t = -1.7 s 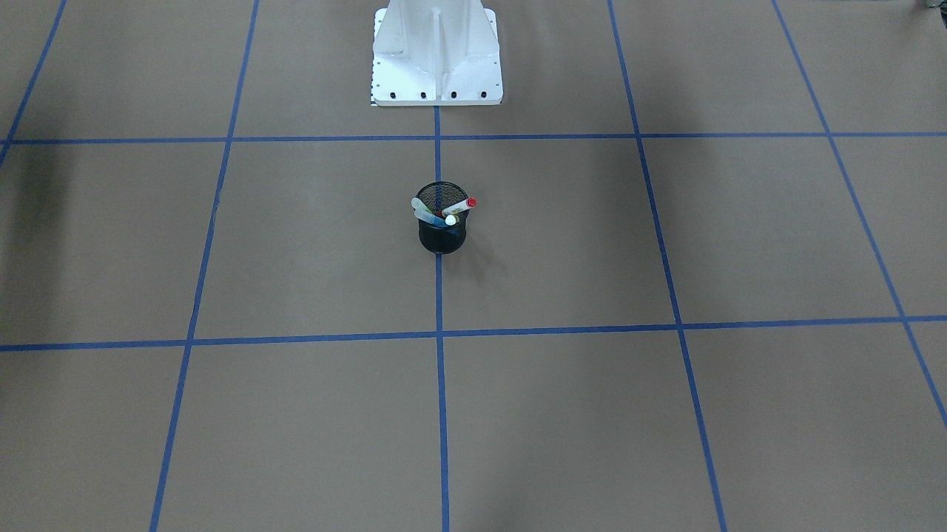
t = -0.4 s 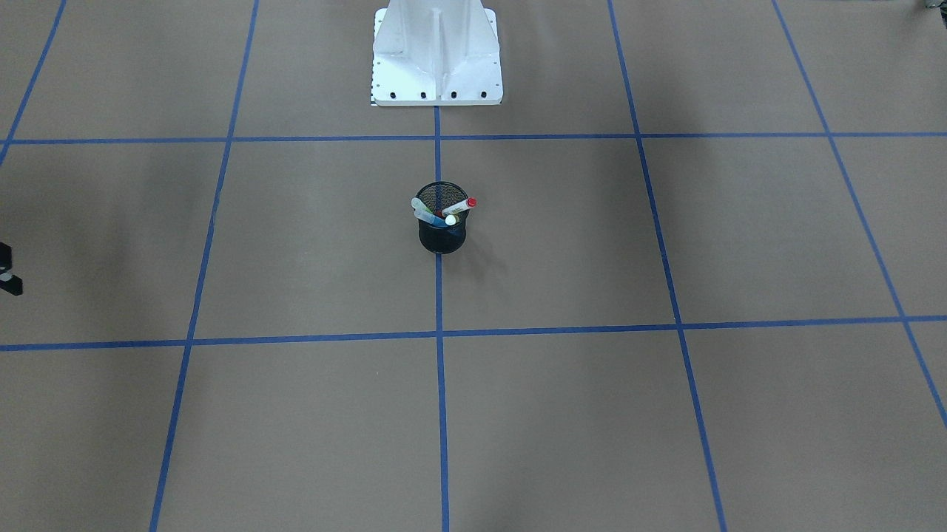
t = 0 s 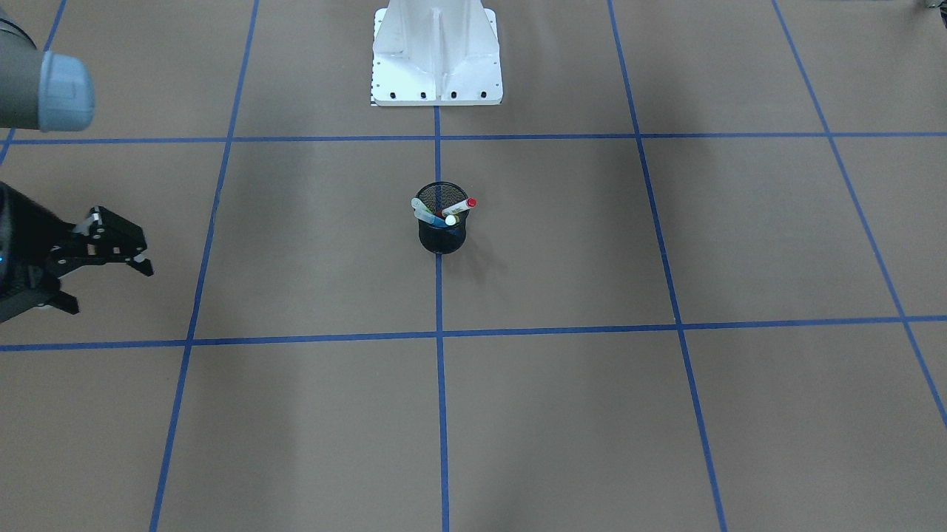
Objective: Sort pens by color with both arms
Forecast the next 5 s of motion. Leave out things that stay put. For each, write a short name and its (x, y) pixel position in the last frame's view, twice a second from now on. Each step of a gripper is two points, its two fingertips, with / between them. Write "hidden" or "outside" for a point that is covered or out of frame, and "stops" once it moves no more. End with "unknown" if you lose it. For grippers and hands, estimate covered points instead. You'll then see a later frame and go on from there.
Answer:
robot's right gripper: (147, 273)/(78, 308) (286, 243)/(228, 279) (379, 257)/(326, 289) (439, 243)/(390, 277) (457, 239)/(414, 273) (434, 228)/(395, 261) (438, 213)/(402, 244) (435, 216)/(408, 237) (431, 212)/(407, 232) (431, 208)/(410, 226) (431, 209)/(414, 223)

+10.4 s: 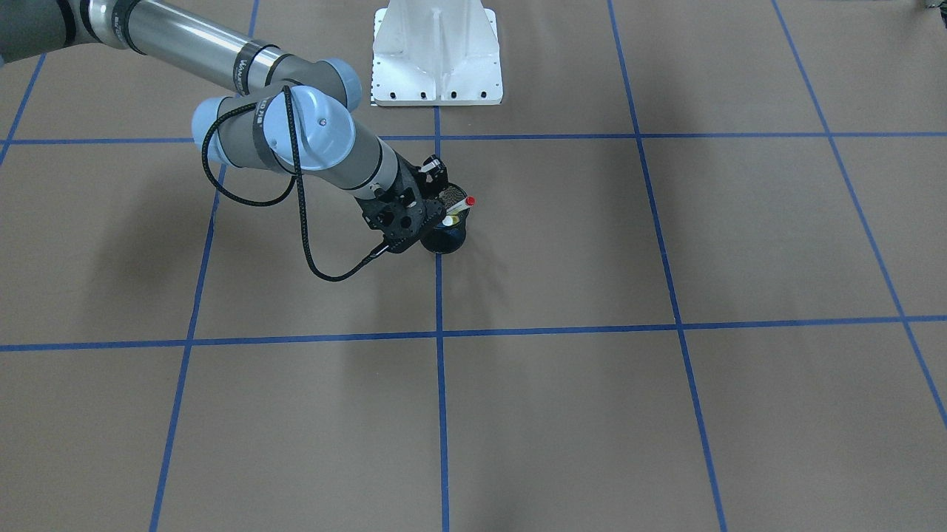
robot's right gripper: (439, 204)/(420, 220) (443, 206)/(419, 225) (451, 207)/(421, 231) (447, 213)/(425, 230) (447, 210)/(423, 229) (440, 213)/(420, 229) (436, 216)/(424, 226) (434, 216)/(423, 224) (437, 209)/(429, 215) (440, 200)/(432, 205) (431, 197)/(423, 203)

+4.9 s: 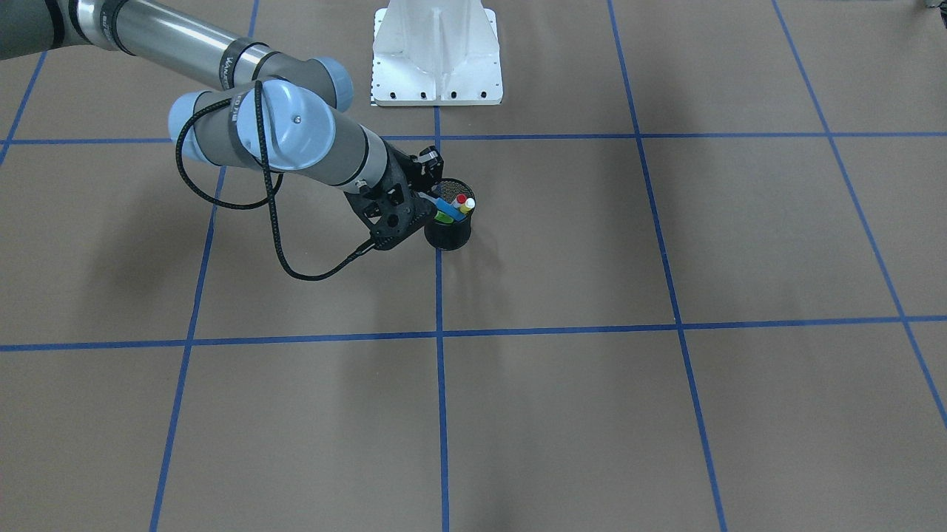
blue pen: (440, 205) (416, 219) (391, 232) (370, 249) (375, 302) (379, 352) (383, 350) stops
robot's left gripper: outside outside/(945, 112) outside/(935, 110) (924, 143)/(879, 127) (793, 167)/(747, 155) (662, 178)/(613, 172) (589, 176)/(534, 176) (564, 184)/(507, 186) (558, 191)/(500, 195) (552, 198)/(494, 203) (531, 208)/(473, 214)
robot's right gripper: (434, 196)/(426, 202) (410, 201)/(401, 207) (387, 198)/(377, 204) (356, 230)/(345, 234) (344, 290)/(332, 292) (377, 329)/(365, 330) (392, 331)/(381, 331) (388, 326)/(377, 326) (388, 323)/(376, 323) (400, 315)/(353, 319) (340, 312)/(279, 325)

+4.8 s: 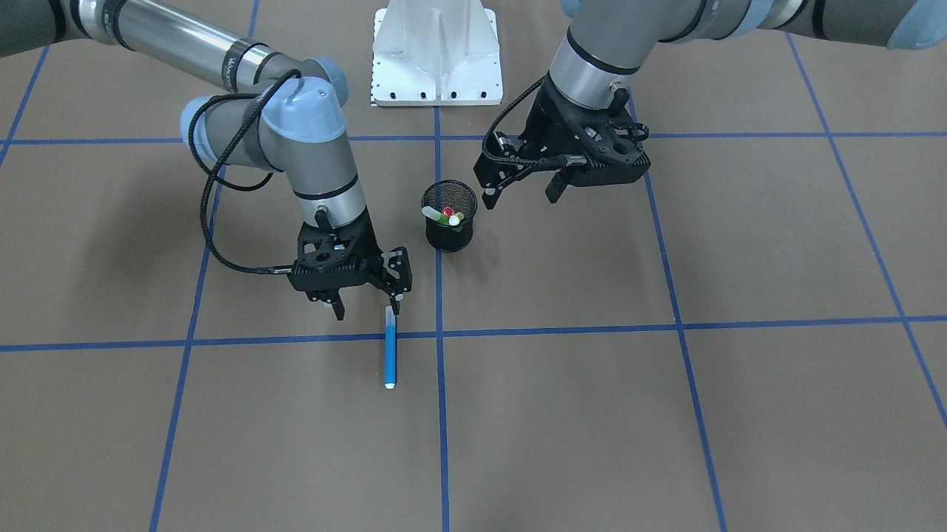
robot's left gripper: (542, 203)/(483, 209) (512, 208)/(454, 213) (488, 209)/(434, 211) (483, 221)/(433, 222) (473, 217)/(433, 217) (464, 207)/(428, 206) (462, 206)/(431, 206) stops
robot's right gripper: (376, 314)/(319, 322) (295, 308)/(231, 324) (240, 303)/(170, 320) (225, 303)/(153, 319) stops

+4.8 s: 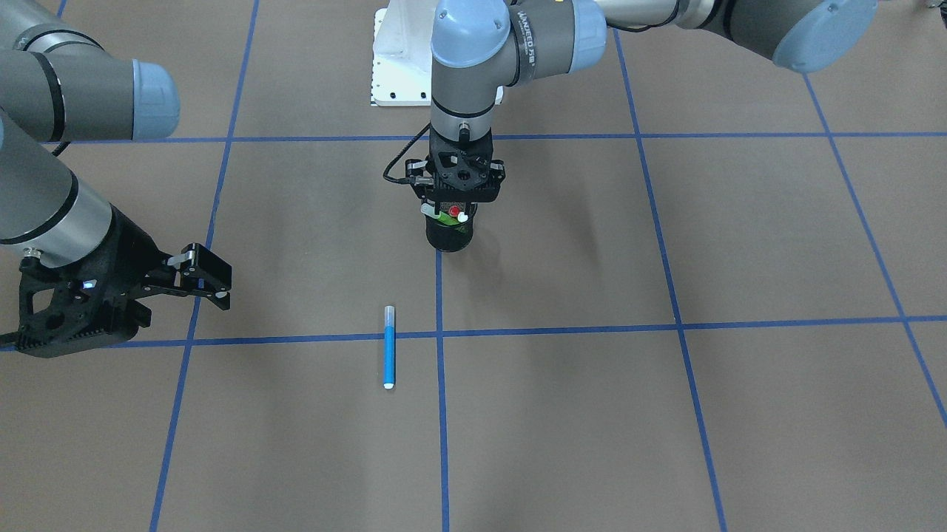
white marker with red cap: (451, 219) (451, 219) (451, 219) (450, 219) (451, 219) (451, 212) (450, 192) (444, 227) (438, 267) (434, 307) (437, 343)
robot's left gripper: (465, 212)/(438, 212) (461, 212)/(436, 212) (460, 213)/(437, 213) (460, 215)/(441, 215) (460, 218)/(445, 218) (457, 217)/(446, 217) (455, 195)/(444, 194) (459, 175)/(447, 174) (464, 217)/(450, 216) (444, 326)/(430, 326) (464, 403)/(451, 404)

